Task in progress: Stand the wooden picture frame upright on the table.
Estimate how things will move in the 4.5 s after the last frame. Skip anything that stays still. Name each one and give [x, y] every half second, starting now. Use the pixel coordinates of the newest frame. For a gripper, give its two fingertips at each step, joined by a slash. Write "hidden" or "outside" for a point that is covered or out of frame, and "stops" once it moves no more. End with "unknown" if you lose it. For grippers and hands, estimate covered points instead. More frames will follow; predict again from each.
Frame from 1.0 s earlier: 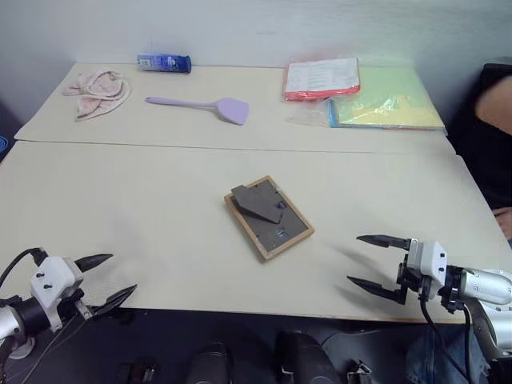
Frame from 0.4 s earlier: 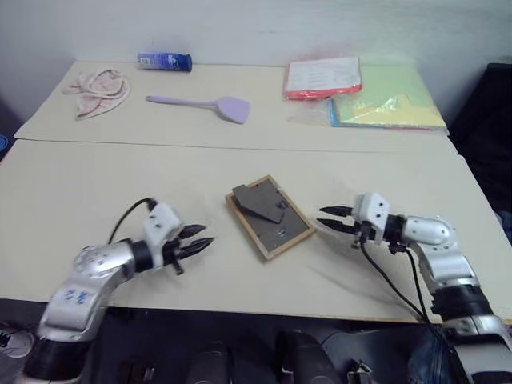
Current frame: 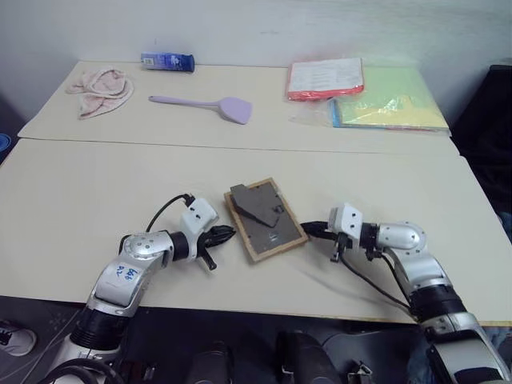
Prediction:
wooden picture frame: [266, 220] [258, 224] [258, 224] [256, 221] [254, 213] [257, 202] [261, 206] [258, 215] [255, 209] [254, 199]
left gripper: [234, 228]/[236, 232] [217, 228]/[219, 231] [230, 236]/[226, 238] [245, 234]/[238, 238] [249, 232]/[242, 237] [247, 227]/[242, 234] [254, 229]/[246, 234] [246, 233]/[240, 238] [228, 205]/[221, 216] [193, 177]/[187, 190]
right gripper: [300, 225]/[302, 229] [288, 246]/[288, 249] [294, 236]/[294, 238] [286, 237]/[286, 239] [276, 221]/[273, 230] [265, 184]/[254, 209] [274, 193]/[270, 233] [292, 187]/[293, 230] [281, 188]/[283, 216] [278, 186]/[278, 206]

